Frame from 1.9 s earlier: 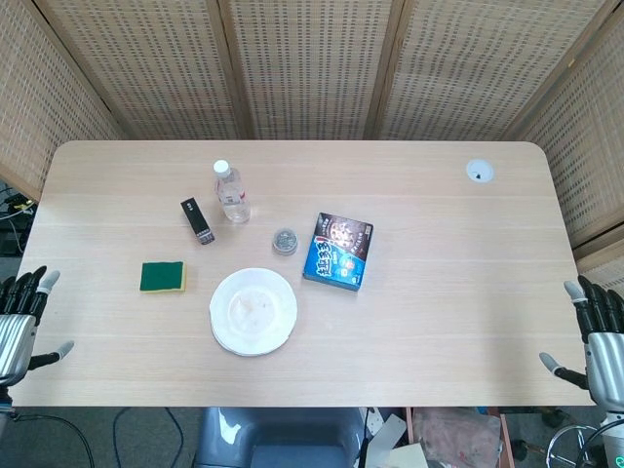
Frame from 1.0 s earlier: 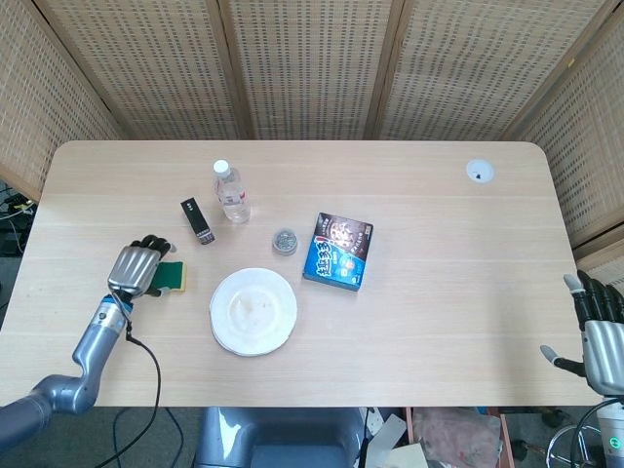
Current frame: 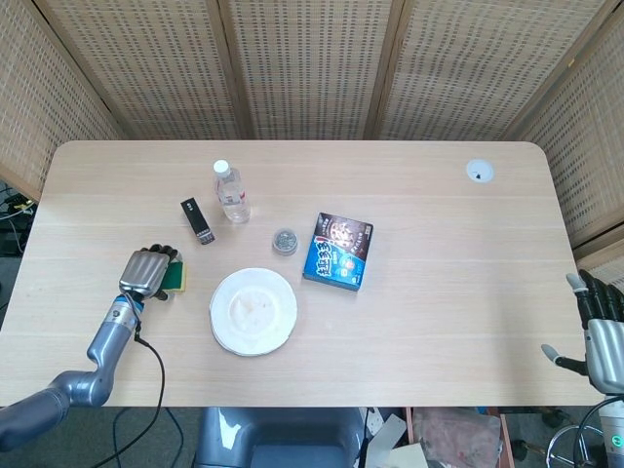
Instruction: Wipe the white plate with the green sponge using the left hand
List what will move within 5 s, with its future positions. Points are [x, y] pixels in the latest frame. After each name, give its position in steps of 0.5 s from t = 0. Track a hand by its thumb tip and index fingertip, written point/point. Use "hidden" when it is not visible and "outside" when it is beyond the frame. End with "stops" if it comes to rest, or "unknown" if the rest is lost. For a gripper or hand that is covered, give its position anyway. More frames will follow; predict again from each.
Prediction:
green and yellow sponge: [163, 277] [164, 280] [193, 286] [237, 299] [252, 304] [253, 309] [250, 304] [255, 294] [258, 304] [260, 301] [264, 304]
left robot hand: [171, 296]/[179, 256] [177, 296]/[181, 260] [204, 300]/[208, 269] [241, 314]/[251, 283] [257, 317]/[267, 288] [257, 321]/[267, 293] [256, 317]/[265, 287] [261, 309]/[269, 279] [265, 317]/[272, 289] [267, 314]/[275, 286] [272, 318]/[281, 289]

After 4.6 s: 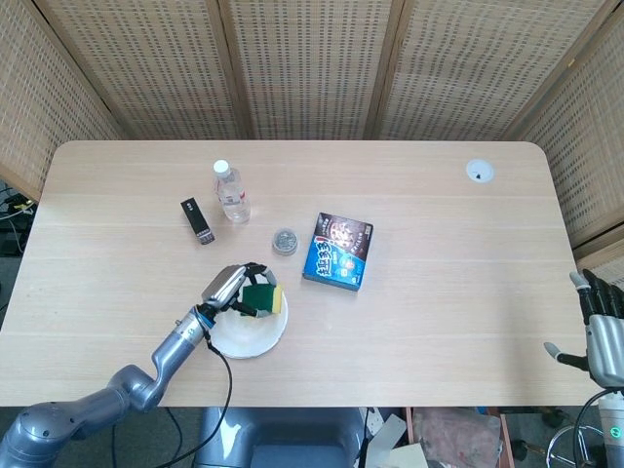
green and yellow sponge: [260, 299] [265, 305] [265, 302] [255, 306] [250, 305] [247, 299] [241, 304] [248, 299] [257, 300] [261, 305] [226, 281]
left robot hand: [267, 313]/[276, 285] [274, 319]/[282, 291] [272, 315]/[281, 287] [262, 319]/[271, 291] [257, 318]/[266, 290] [253, 313]/[261, 284] [250, 316]/[257, 288] [256, 312]/[264, 284] [265, 314]/[273, 286] [270, 319]/[278, 291] [234, 297]/[244, 268]

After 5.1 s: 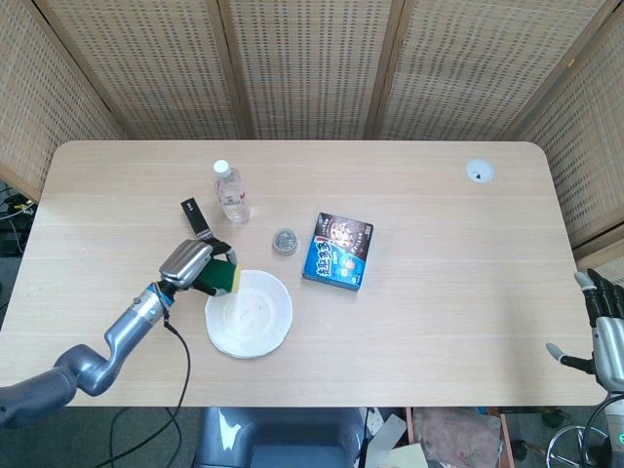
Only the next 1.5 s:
green and yellow sponge: [217, 276] [156, 273] [158, 280] [158, 280]
left robot hand: [225, 292]/[236, 262] [169, 287]/[174, 258] [153, 298]/[156, 235] [130, 298]/[123, 231]

